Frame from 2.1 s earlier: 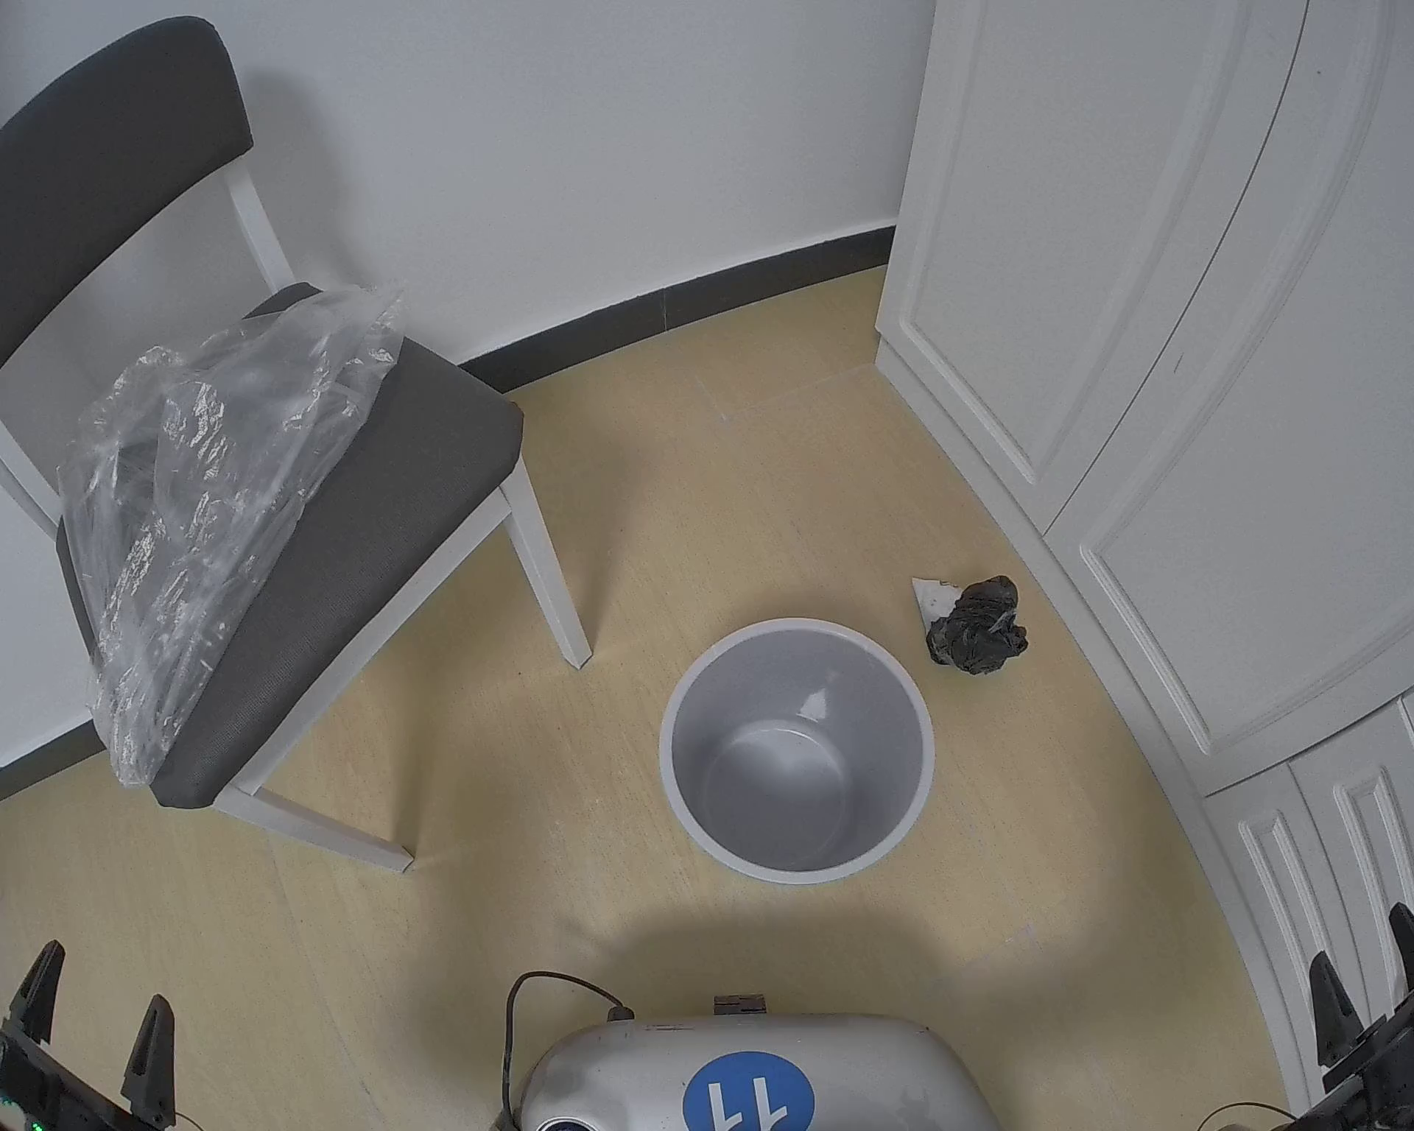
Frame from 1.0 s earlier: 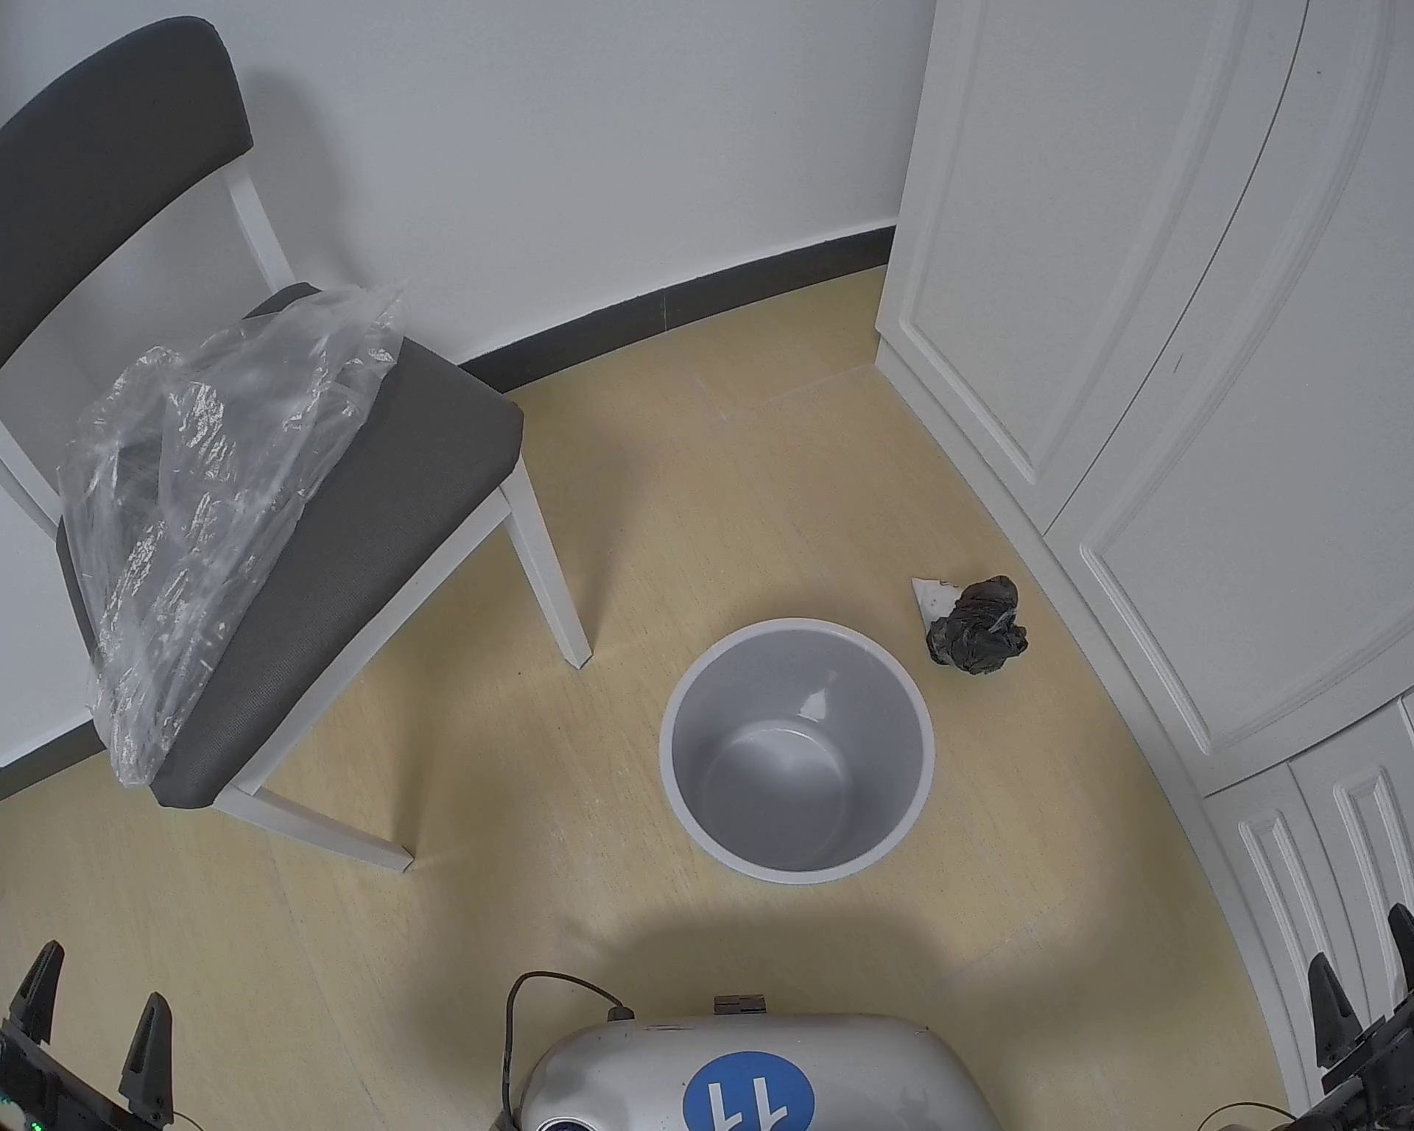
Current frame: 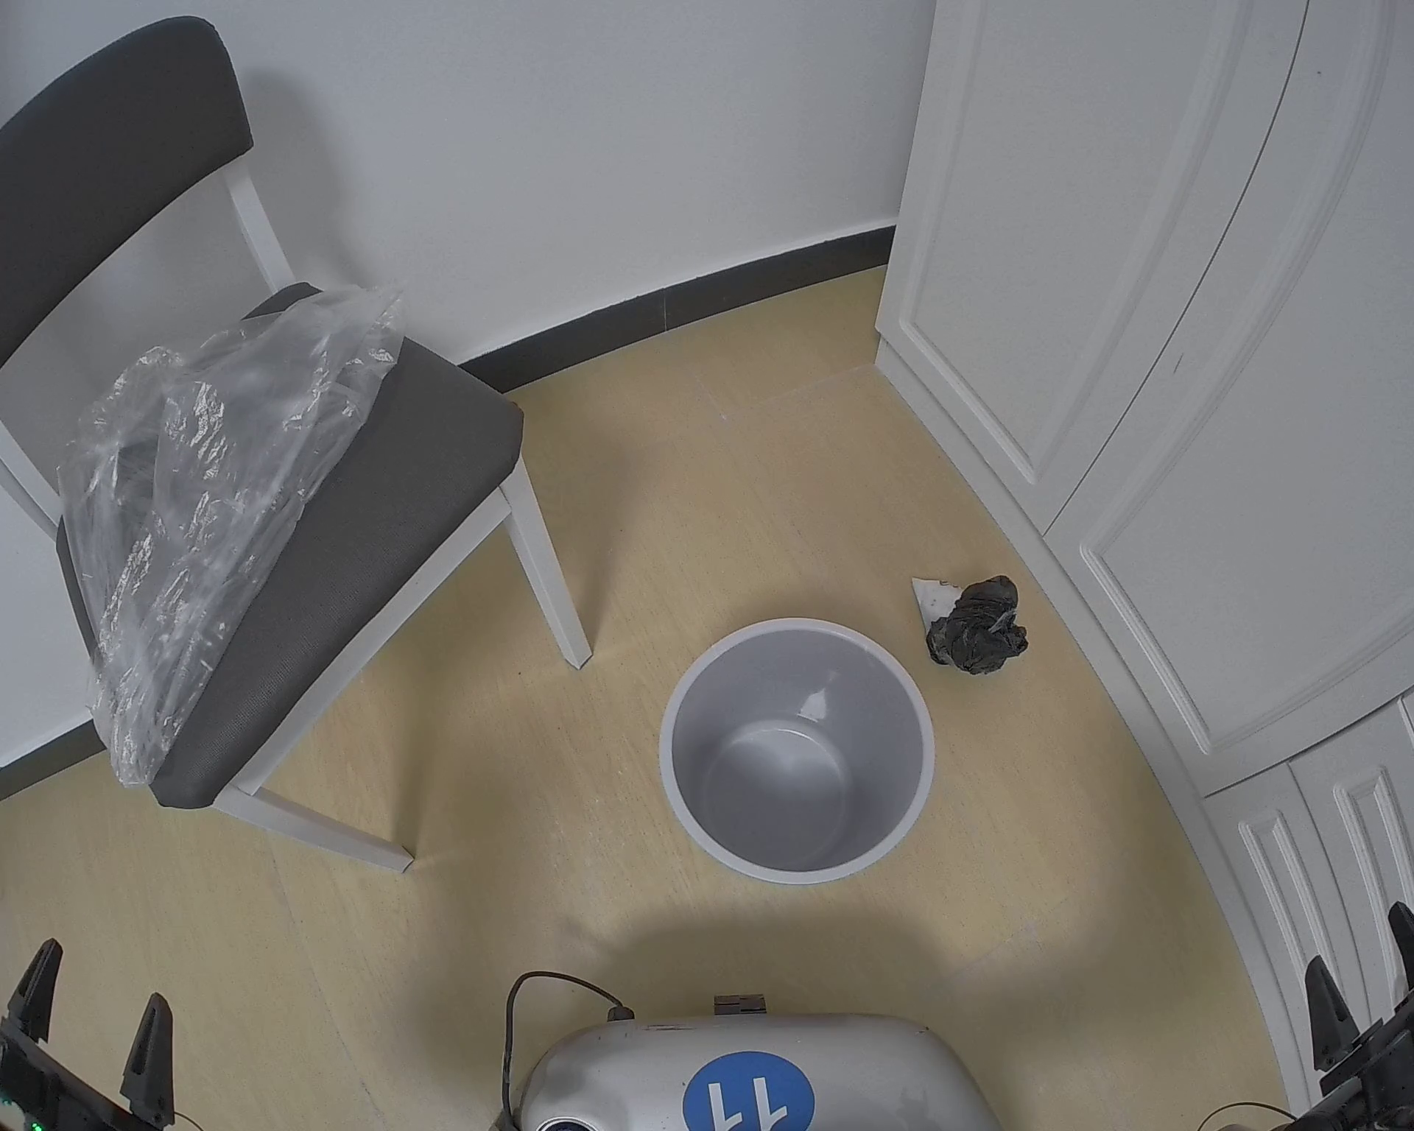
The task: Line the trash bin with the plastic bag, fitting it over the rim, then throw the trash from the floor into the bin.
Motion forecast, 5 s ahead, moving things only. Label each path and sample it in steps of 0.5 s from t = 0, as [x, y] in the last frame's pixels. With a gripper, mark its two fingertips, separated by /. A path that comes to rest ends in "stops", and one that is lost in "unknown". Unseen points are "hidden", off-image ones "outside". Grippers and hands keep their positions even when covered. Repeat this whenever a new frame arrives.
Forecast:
clear plastic bag: [214, 499] [214, 499] [214, 499] [214, 499] [211, 497] [207, 486] [204, 466] [206, 468] stops
robot's left gripper: [61, 947]/[161, 997] [25, 908]/[109, 962] outside/[79, 834] [32, 613]/[139, 684] [71, 609]/[173, 675] [31, 589]/[123, 638] outside/[58, 543] outside/[86, 636] [25, 631]/[119, 689] [30, 600]/[122, 660] [37, 616]/[127, 673]
robot's right gripper: [1318, 961]/[1394, 910] [1389, 898]/outside outside [1407, 532]/outside [1387, 555]/outside [1380, 565]/outside [1380, 568]/outside [1379, 576]/outside stops

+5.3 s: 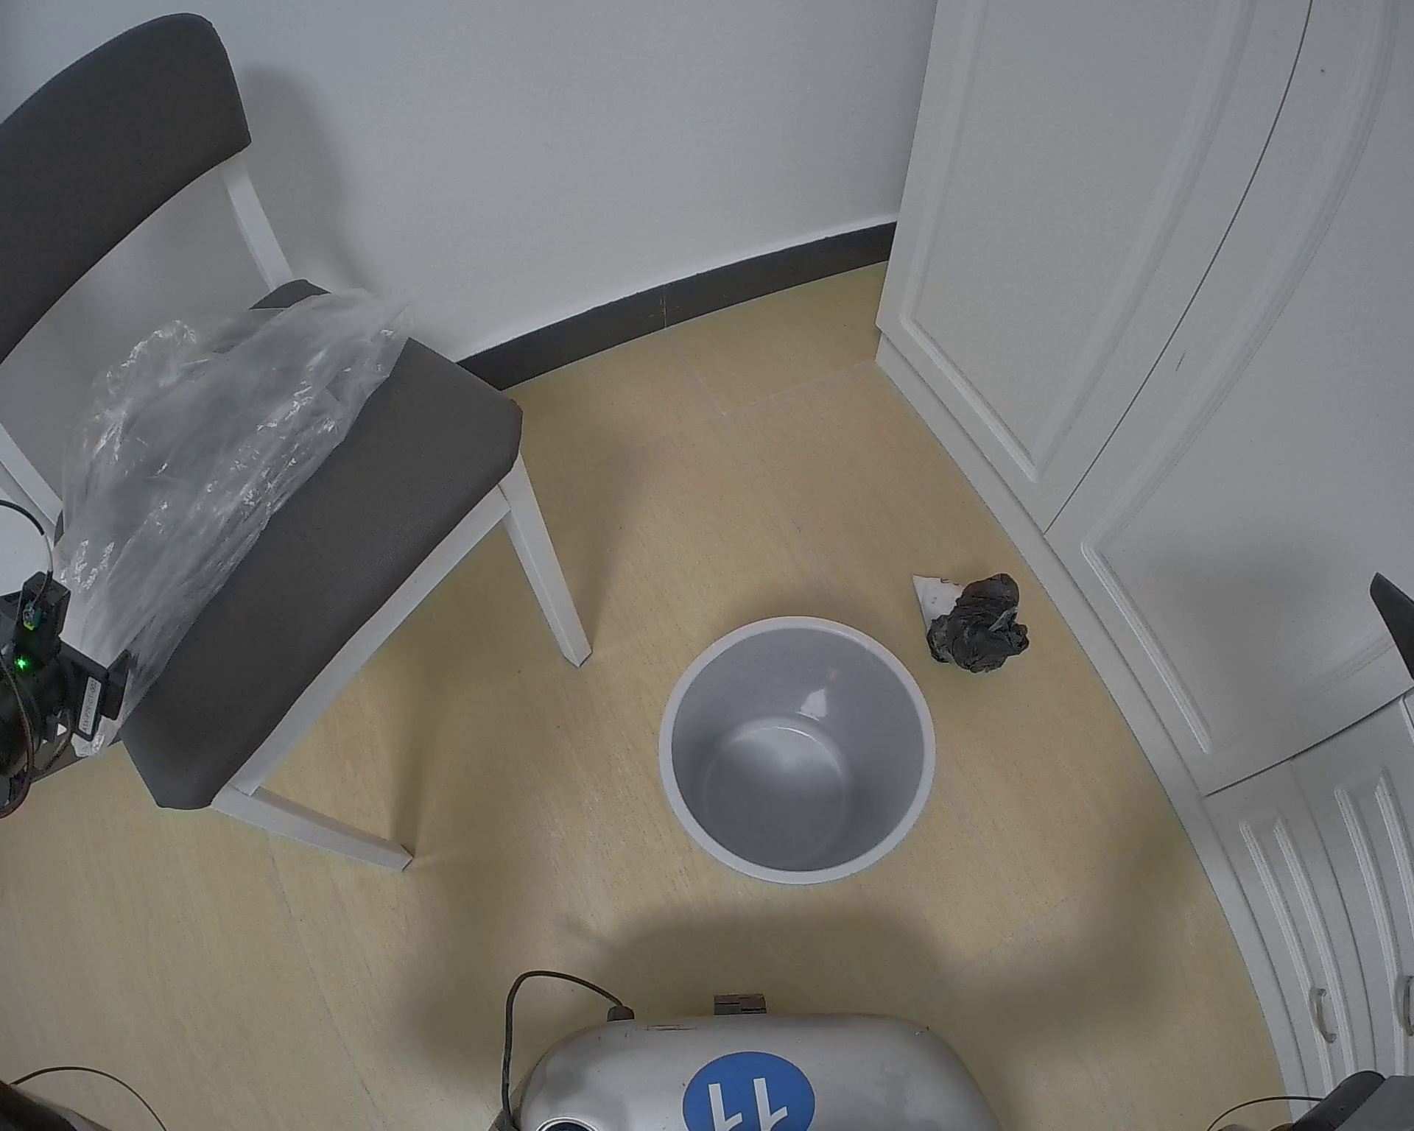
clear plastic bag: [208, 479] [210, 468] [212, 466] [219, 464] [274, 459] [307, 530] [328, 610] [342, 577] [419, 531] [467, 486] [524, 453]
robot's left gripper: [34, 604]/[123, 660] [14, 560]/[100, 616] [35, 573]/[91, 610] [81, 583]/[86, 586] [172, 521]/[178, 524] [142, 654]/[147, 655] [148, 673]/[153, 674] [160, 570]/[165, 571] [286, 324]/[293, 324] [396, 245]/[405, 244] [410, 222]/[420, 221]
robot's right gripper: [1381, 582]/outside [1380, 584]/outside [1378, 588]/outside [1359, 596]/outside [1307, 560]/[1377, 589] [1251, 602]/[1333, 618] [1221, 644]/[1308, 652] [1168, 678]/[1255, 689] [1073, 718]/[1158, 737] [1013, 771]/[1102, 787] [931, 746]/[1022, 766]

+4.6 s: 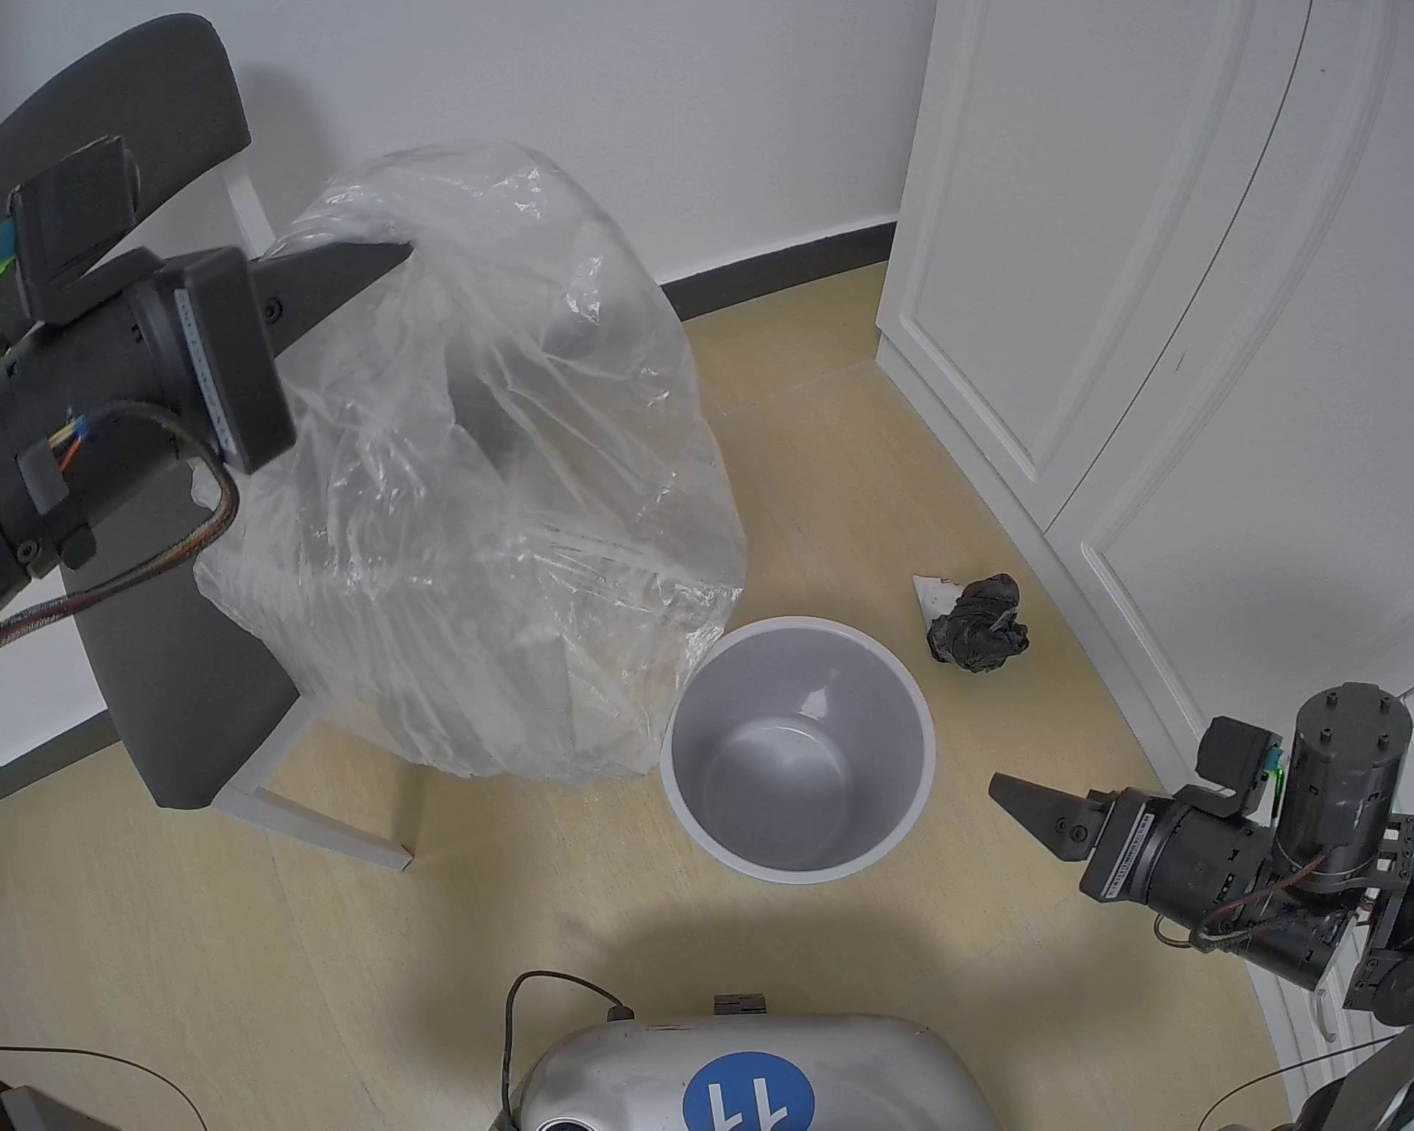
clear plastic bag: [475, 477] [537, 447] [574, 435] [566, 434] [562, 450] [581, 486] [574, 499] [597, 530] [641, 619] [679, 662] [716, 705]
robot's left gripper: [406, 246]/[415, 245] [413, 213]/[422, 212] [409, 203]/[419, 202] [367, 232]/[376, 231] [390, 230]/[400, 229] [442, 236]/[453, 236] [463, 242]/[474, 242] [448, 310]/[458, 310] [425, 469]/[435, 472] [414, 748]/[422, 754] [343, 820]/[351, 825]
robot's right gripper: [1000, 783]/[1091, 797] [907, 734]/[999, 755] [824, 694]/[913, 719] [809, 722]/[900, 743] [802, 709]/[892, 732] [771, 745]/[863, 764] [753, 772]/[847, 789] [812, 757]/[817, 759] [903, 737]/[908, 737] [1044, 646]/[1049, 648] [1059, 675]/[1064, 675]

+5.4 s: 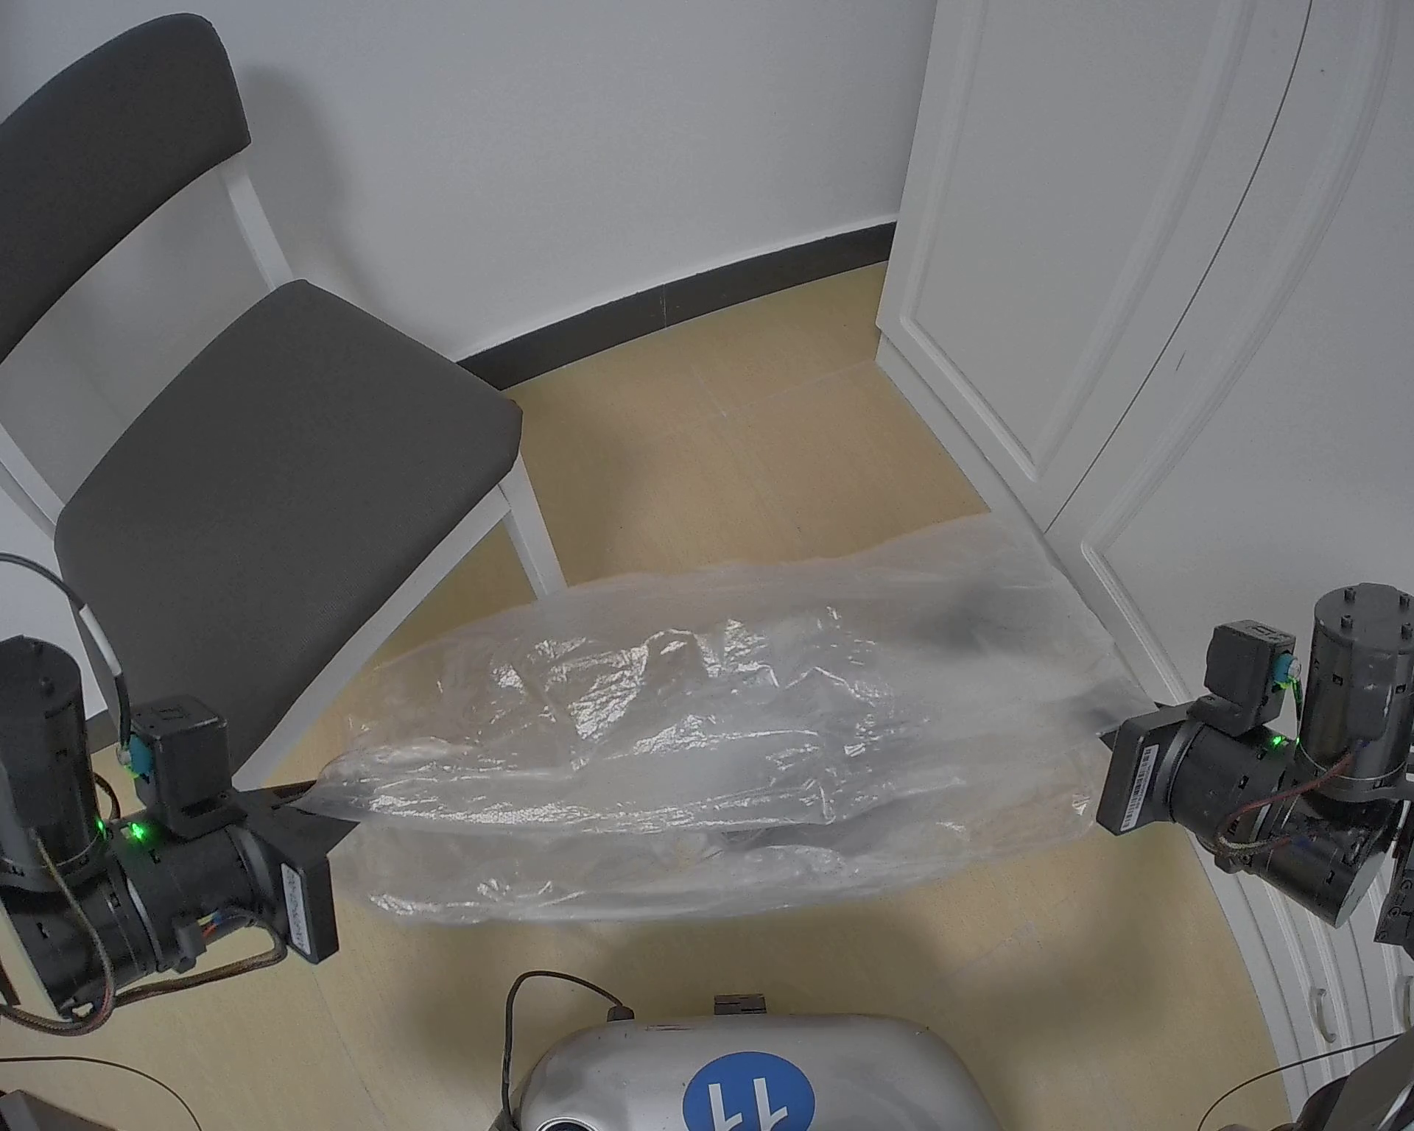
clear plastic bag: [747, 740] [773, 747] [773, 771] [779, 786] [801, 782] [817, 800] [816, 814] [805, 818] [795, 823] [784, 827] [780, 809]
robot's left gripper: [365, 793]/[372, 797] [377, 806]/[384, 810] [385, 793]/[392, 797] [393, 783]/[400, 787] [511, 702]/[519, 705] [681, 731]/[689, 735] [726, 753]/[734, 756] [714, 726]/[721, 727] [636, 753]/[643, 754] [593, 809]/[599, 811] [604, 752]/[610, 753]
robot's right gripper: [1083, 699]/[1088, 697] [1135, 700]/[1141, 699] [1160, 748]/[1166, 745] [1171, 760]/[1176, 757] [1101, 723]/[1107, 720] [993, 744]/[999, 742] [958, 791]/[964, 788] [970, 749]/[975, 748] [963, 756]/[968, 755] [964, 754]/[969, 753] [974, 735]/[979, 734]

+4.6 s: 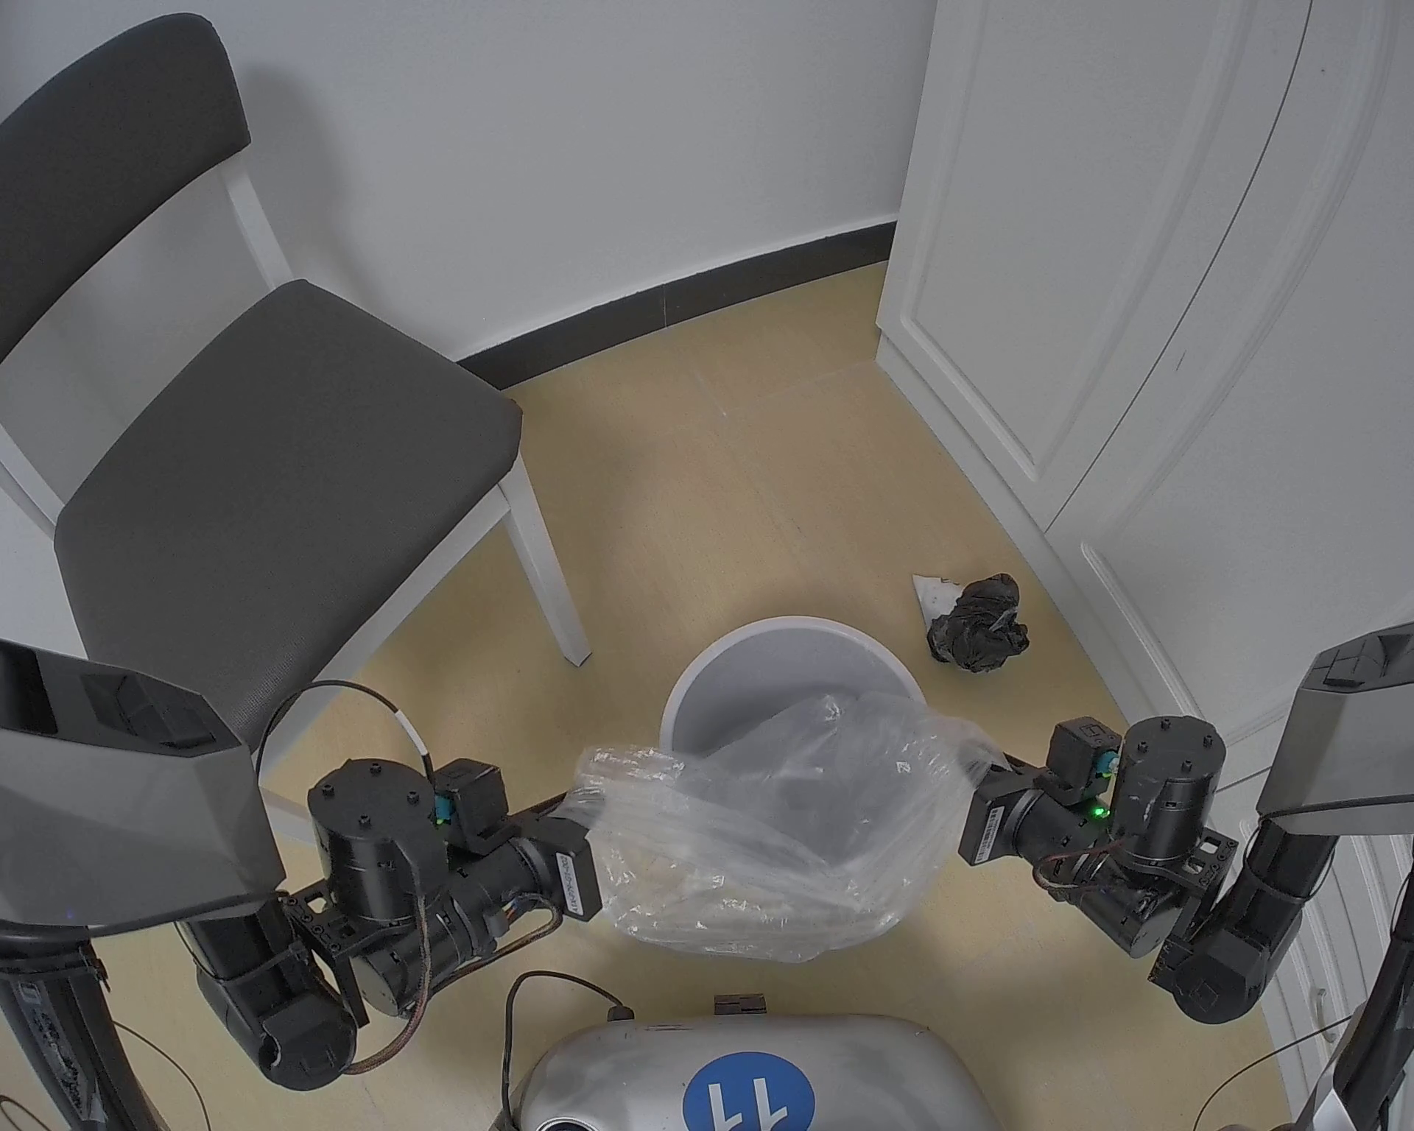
clear plastic bag: [782, 828] [780, 804] [780, 800] [798, 771] [799, 755] [800, 740] [798, 770] [797, 800] [796, 828] [798, 846] [798, 857]
robot's left gripper: [593, 800]/[599, 802] [586, 748]/[592, 749] [584, 726]/[590, 727] [597, 677]/[603, 678] [549, 680]/[555, 681] [537, 711]/[543, 712] [584, 718]/[590, 719] [617, 758]/[623, 759] [567, 840]/[573, 842] [576, 876]/[582, 879] [576, 882]/[582, 885]
robot's right gripper: [965, 750]/[970, 749] [974, 735]/[979, 734] [975, 738]/[980, 737] [998, 703]/[1003, 703] [1063, 694]/[1068, 693] [1074, 714]/[1079, 713] [985, 736]/[990, 735] [987, 743]/[992, 742] [1045, 807]/[1050, 804] [1062, 838]/[1067, 835] [1052, 855]/[1056, 851]

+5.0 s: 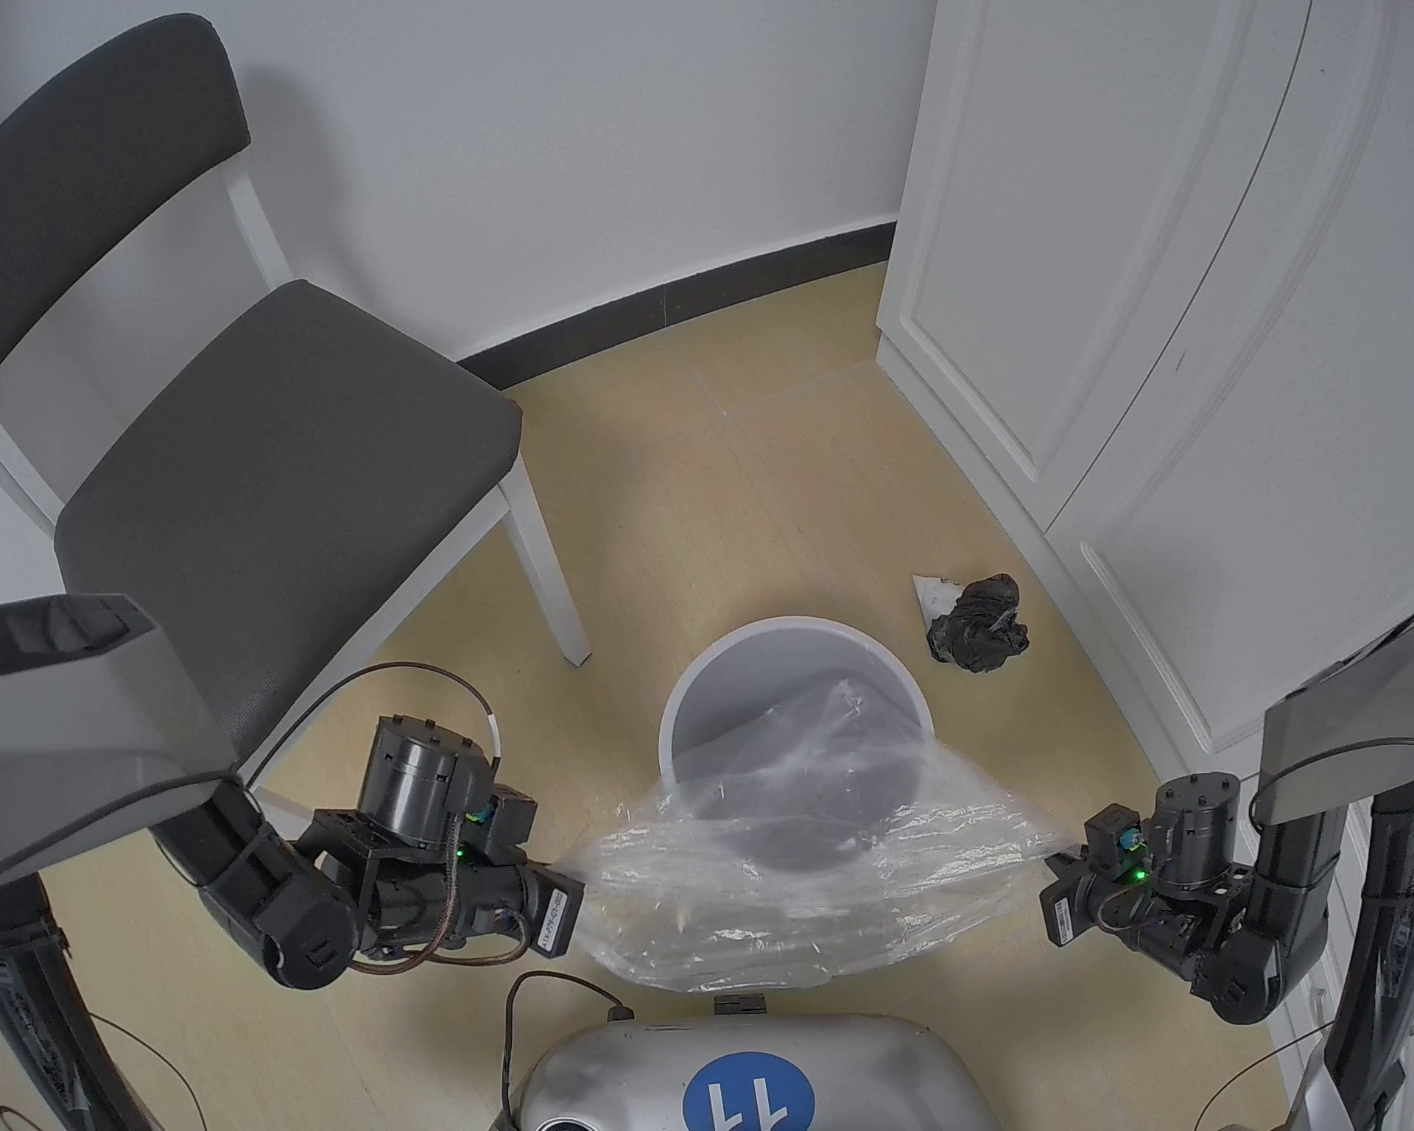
clear plastic bag: [798, 857] [789, 800] [791, 791] [793, 801] [788, 812] [799, 824] [785, 815] stops
robot's left gripper: [576, 882]/[582, 885] [586, 744]/[592, 745] [555, 736]/[561, 737] [564, 749]/[570, 750] [576, 738]/[582, 739] [570, 735]/[576, 736] [552, 747]/[557, 748] [556, 742]/[561, 743] [527, 725]/[615, 740] [517, 716]/[624, 734] [514, 713]/[620, 730]
robot's right gripper: [1052, 855]/[1056, 851] [1003, 800]/[1008, 799] [1025, 808]/[1030, 806] [1033, 822]/[1038, 820] [975, 871]/[1059, 826] [1018, 917]/[1066, 858] [1068, 923]/[1101, 866] [1044, 882]/[1101, 835] [900, 804]/[998, 740] [712, 855]/[804, 745] [764, 831]/[850, 734]

